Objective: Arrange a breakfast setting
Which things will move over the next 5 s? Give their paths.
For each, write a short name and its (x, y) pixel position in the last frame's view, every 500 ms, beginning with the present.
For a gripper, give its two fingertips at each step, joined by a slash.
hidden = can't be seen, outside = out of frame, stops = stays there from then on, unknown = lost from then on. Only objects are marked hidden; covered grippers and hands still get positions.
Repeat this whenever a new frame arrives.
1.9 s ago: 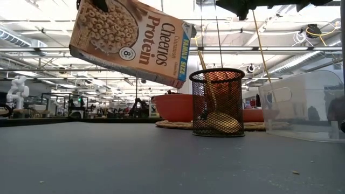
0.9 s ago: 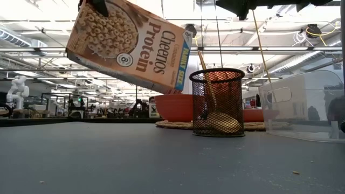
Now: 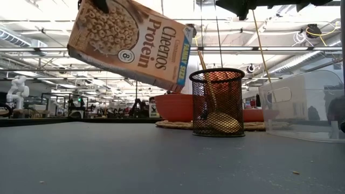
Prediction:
Cheerios Protein cereal box: (130, 41) (132, 43) (132, 42) (127, 42) (127, 40) (124, 42) stops
robot's left gripper: (106, 22)/(108, 14) (107, 23)/(109, 16) (106, 23)/(109, 16) (102, 20)/(103, 13) (103, 20)/(105, 12) (101, 21)/(102, 14) (100, 22)/(102, 14) stops

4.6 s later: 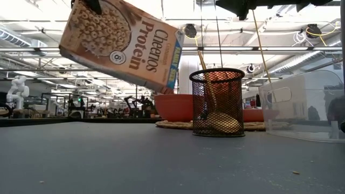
Cheerios Protein cereal box: (122, 44) (124, 43) (124, 38) (125, 26) (127, 10) (132, 1) (140, 1) (148, 0) (153, 0) (156, 0) (158, 0)
robot's left gripper: (99, 22)/(101, 15) (100, 22)/(102, 15) (100, 21)/(103, 14) (92, 10)/(94, 0) outside outside outside outside outside outside outside
robot's right gripper: outside/(217, 4) outside/(217, 4) outside/(217, 4) outside/(217, 4) outside/(217, 4) outside/(217, 4) outside/(216, 5) outside/(203, 6) outside/(190, 5) outside/(175, 5) outside

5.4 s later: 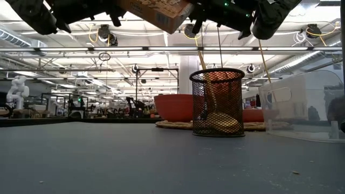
Cheerios Protein cereal box: (159, 0) (163, 0) (168, 0) (170, 0) (172, 0) (172, 0) (173, 0) (176, 0) (180, 0) (179, 0) (171, 1)
robot's left gripper: outside (143, 0)/outside (145, 6)/outside (147, 12)/outside (148, 19)/(146, 6) (148, 23)/(146, 10) (148, 23)/(146, 11) (148, 19)/(146, 6) (147, 22)/(145, 3) outside outside
robot's right gripper: outside outside/(179, 3) outside/(190, 1) (193, 0)/(192, 6) outside/(194, 5) outside/(194, 5) outside/(196, 4) (196, 1)/(196, 6) outside/(197, 4) (201, 2)/(201, 7) (194, 8)/(193, 13)

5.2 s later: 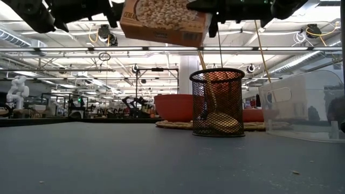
Cheerios Protein cereal box: (168, 1) (161, 4) (159, 4) (159, 3) (160, 3) (146, 9) (136, 19) (142, 44) (147, 69) (147, 77) (148, 74)
robot's left gripper: outside outside outside outside outside outside (118, 5)/(118, 5) (133, 37)/(133, 37) (142, 59)/(142, 59) (141, 66)/(141, 66) (140, 73)/(140, 73)
robot's right gripper: (188, 9)/(188, 14) (180, 15)/(180, 20) (180, 14)/(180, 19) (180, 14)/(180, 20) (180, 10)/(180, 18) (194, 1)/(194, 15) outside/(207, 11) stops

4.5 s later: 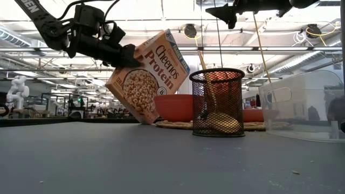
Cheerios Protein cereal box: (147, 77) (148, 74) (145, 75) (144, 75) (141, 77) (141, 78) (132, 75) (127, 75) stops
robot's left gripper: (141, 66)/(141, 66) (140, 73)/(140, 73) (135, 84)/(136, 84) (133, 83)/(138, 84) (130, 78)/(136, 79) (127, 59)/(132, 58) (124, 48)/(130, 45) (123, 54)/(128, 52) (123, 54)/(128, 52) (122, 54)/(130, 52) (117, 42)/(126, 37)

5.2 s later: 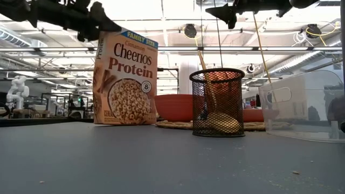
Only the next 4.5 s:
robot's left gripper: (114, 36)/(123, 29) (111, 16)/(118, 5) outside outside outside outside stops
robot's right gripper: outside/(207, 11) outside/(207, 11) outside outside outside outside outside outside outside outside

